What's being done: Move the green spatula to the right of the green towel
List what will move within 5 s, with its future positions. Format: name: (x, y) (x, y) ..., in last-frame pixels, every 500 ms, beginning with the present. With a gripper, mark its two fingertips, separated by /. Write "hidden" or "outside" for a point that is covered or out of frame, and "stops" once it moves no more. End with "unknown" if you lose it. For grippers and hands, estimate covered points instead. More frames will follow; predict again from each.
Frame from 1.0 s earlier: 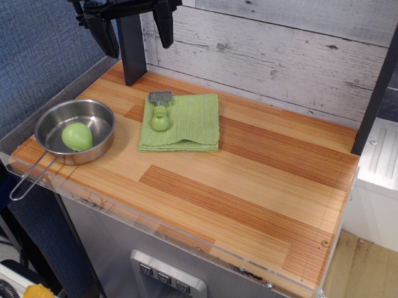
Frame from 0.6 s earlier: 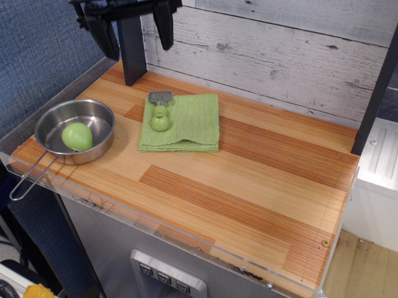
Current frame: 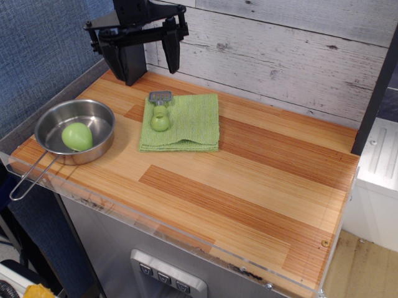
green-handled spatula: (160, 111) (160, 111) (160, 111) (160, 111) (160, 111) (157, 110) (157, 104) (168, 75) (206, 91) (229, 128) (247, 165)
black robot gripper: (123, 81)/(173, 73) (132, 106)/(178, 98) (136, 123)/(181, 118) (138, 130)/(180, 125) (139, 133)/(178, 129) (147, 131)/(169, 128) (148, 123)/(170, 120) (157, 97)/(181, 93) (188, 115)/(215, 115) (206, 153)/(230, 156) (219, 191)/(243, 197)

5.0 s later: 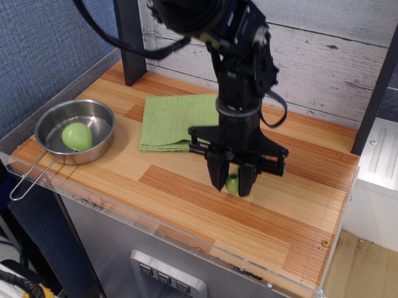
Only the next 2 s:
green-handled spatula: (247, 165) (247, 171) (247, 177) stops
black robot gripper: (219, 191)/(243, 197) (211, 196)/(246, 206) (203, 201)/(249, 215) (203, 170)/(253, 182) (203, 140)/(257, 148)

